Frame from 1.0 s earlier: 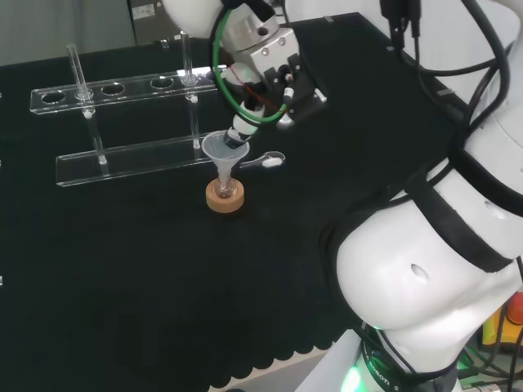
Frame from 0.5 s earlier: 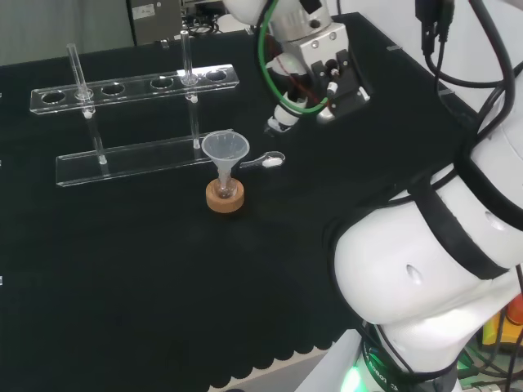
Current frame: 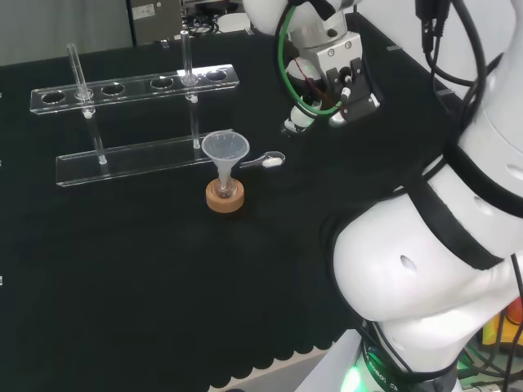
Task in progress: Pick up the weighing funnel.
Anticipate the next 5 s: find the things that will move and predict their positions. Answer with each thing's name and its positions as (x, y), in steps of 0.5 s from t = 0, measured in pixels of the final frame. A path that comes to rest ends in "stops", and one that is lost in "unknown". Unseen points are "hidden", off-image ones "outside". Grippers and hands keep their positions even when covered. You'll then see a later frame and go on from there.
robot's hand: (296, 111) (302, 122) (297, 135) (281, 143) (277, 148) (276, 153) (275, 156) (268, 158) (270, 159) (274, 161) (275, 160)

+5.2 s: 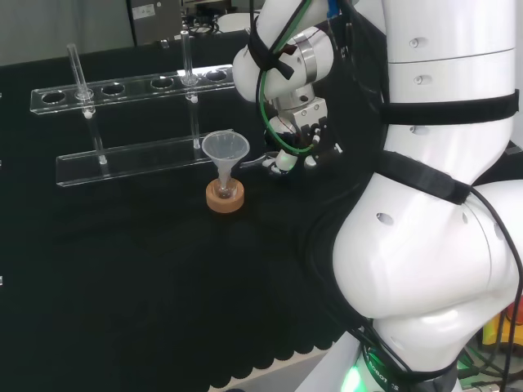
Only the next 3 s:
glass weighing funnel with white powder: (266, 160) (266, 160) (266, 160) (265, 160) (265, 159) (270, 153) (274, 148)
robot's hand: (275, 160) (271, 160) (270, 160) (270, 161) (273, 162) (279, 154) (290, 145)

